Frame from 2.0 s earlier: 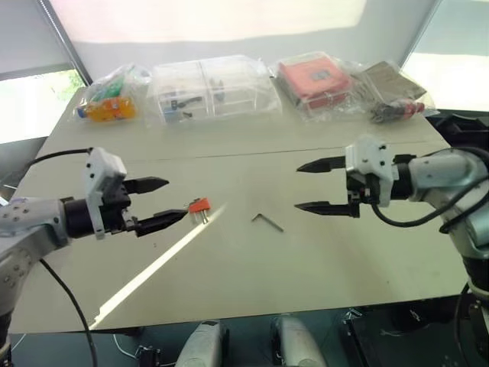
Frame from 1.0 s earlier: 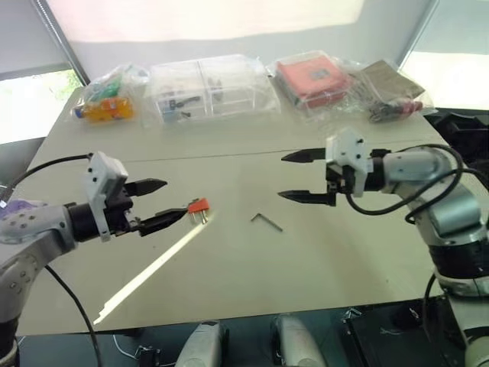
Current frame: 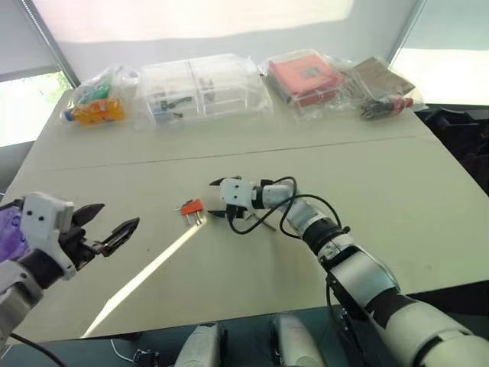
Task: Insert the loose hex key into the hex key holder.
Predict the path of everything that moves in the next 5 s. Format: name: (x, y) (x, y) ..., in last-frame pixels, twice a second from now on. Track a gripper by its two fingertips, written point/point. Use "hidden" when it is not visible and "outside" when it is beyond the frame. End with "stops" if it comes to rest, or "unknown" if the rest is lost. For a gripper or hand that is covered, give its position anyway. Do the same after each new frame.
orange hex key holder: (192, 209) (188, 210) (183, 213) (184, 213) (194, 197) (218, 160) (231, 140) (229, 146) (227, 152) (231, 154) (229, 156)
left gripper: (105, 205)/(139, 219) (96, 208)/(131, 220) (93, 209)/(130, 222) (99, 205)/(135, 219) (108, 194)/(144, 209) (148, 161)/(178, 178) (197, 133)/(218, 152) (211, 136)/(228, 154) (226, 139)/(237, 156) (233, 147)/(240, 155) (232, 151)/(237, 157)
right gripper: (209, 184)/(207, 212) (198, 187)/(196, 216) (189, 193)/(186, 222) (193, 196)/(188, 220) (202, 188)/(198, 201) (226, 151)/(224, 163) (240, 130)/(241, 145) (238, 136)/(240, 151) (236, 142)/(239, 156) (239, 141)/(242, 158) (254, 139)/(250, 164)

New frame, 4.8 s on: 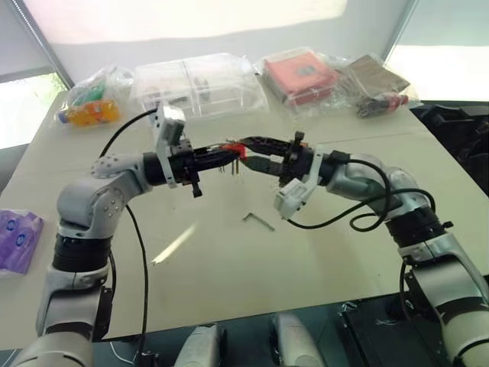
orange hex key holder: (231, 154) (225, 159) (222, 161) (217, 157) (221, 151) (228, 145) (233, 139) stops
L-shaped metal hex key: (259, 221) (259, 221) (263, 221) (263, 221) (263, 174) (264, 116) (258, 90) (244, 105) stops
left gripper: (234, 148)/(240, 154) (228, 155)/(234, 161) (225, 158)/(231, 164) (220, 154)/(225, 160) (224, 149)/(229, 154) (231, 142)/(236, 147) (236, 137)/(241, 141) stops
right gripper: (239, 141)/(241, 159) (277, 137)/(264, 172) (273, 192)/(260, 218) (266, 210)/(255, 218) (266, 161)/(257, 164) (267, 96)/(260, 97) (262, 68)/(255, 67) (247, 85)/(239, 85) (240, 86)/(232, 87) (244, 85)/(235, 85) (244, 83)/(236, 83)

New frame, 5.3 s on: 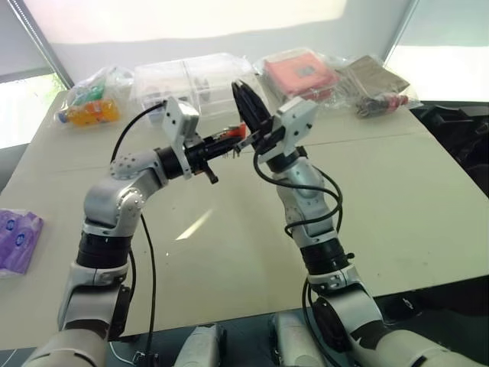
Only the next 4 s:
orange hex key holder: (234, 137) (233, 136) (233, 135) (232, 135) (232, 135) (245, 143) (273, 167) (283, 200) (281, 204)
L-shaped metal hex key: (238, 102) (237, 102) (237, 102) (238, 104) (239, 115) (253, 145) (281, 169) (289, 199) (286, 201)
left gripper: (236, 135)/(241, 139) (236, 133)/(241, 138) (235, 132)/(241, 137) (235, 131)/(241, 136) (235, 131)/(240, 136) (247, 140)/(252, 144) (273, 163)/(278, 168) (283, 194)/(289, 197) (260, 187)/(281, 196)
right gripper: (241, 82)/(233, 83) (239, 82)/(232, 83) (239, 83)/(231, 84) (239, 83)/(232, 84) (243, 89)/(230, 94) (283, 121)/(256, 137) (343, 170)/(321, 185) (346, 166)/(322, 182) (336, 169)/(315, 187)

